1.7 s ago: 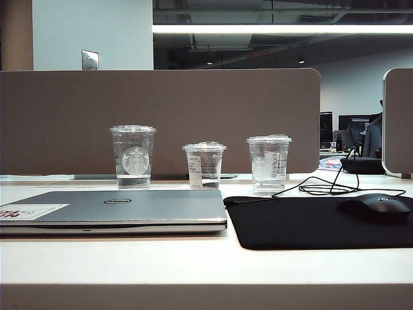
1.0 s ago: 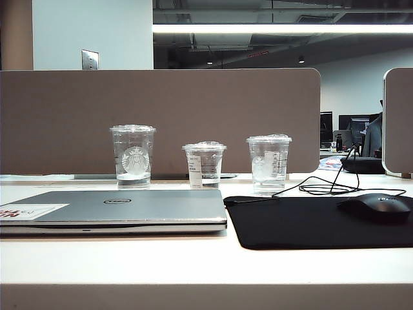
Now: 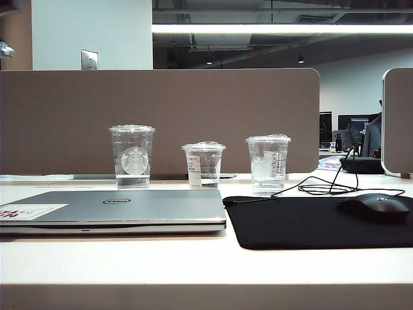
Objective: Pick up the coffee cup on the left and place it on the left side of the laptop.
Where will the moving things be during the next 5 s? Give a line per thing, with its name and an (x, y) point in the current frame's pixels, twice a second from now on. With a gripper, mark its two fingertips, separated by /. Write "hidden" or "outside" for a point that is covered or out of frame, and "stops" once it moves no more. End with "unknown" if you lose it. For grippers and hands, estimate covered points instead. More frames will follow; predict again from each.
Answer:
robot's left gripper: (13, 50)/(16, 50) (72, 99)/(75, 98) (79, 123)/(112, 116) (109, 145)/(145, 135) (110, 159)/(147, 149) (117, 163)/(152, 154) (118, 172)/(153, 163) (124, 167)/(157, 159) (126, 166)/(160, 158) (131, 167)/(153, 162) (136, 167)/(148, 164)

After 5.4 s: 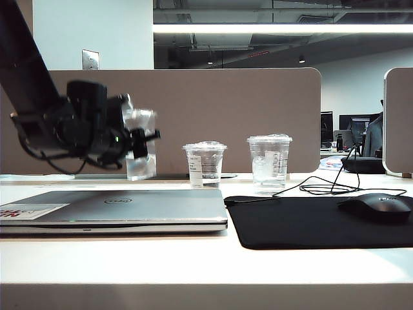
tall clear Starbucks cup: (139, 143) (120, 114) (67, 109) (12, 124) (2, 147) (0, 156) (1, 159) stops
robot's left gripper: (136, 149)/(148, 147) (122, 121)/(135, 119) (65, 108)/(81, 106) (3, 139)/(22, 136) outside outside outside/(12, 169) outside outside outside outside
robot's right gripper: outside outside outside outside outside outside (363, 0)/(363, 0) (363, 0)/(363, 0) outside outside outside

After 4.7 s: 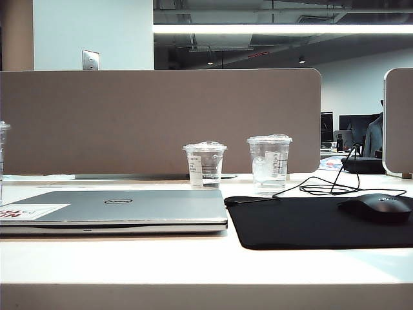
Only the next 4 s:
robot's right gripper: outside outside outside outside outside outside outside (412, 32)/(412, 32) outside

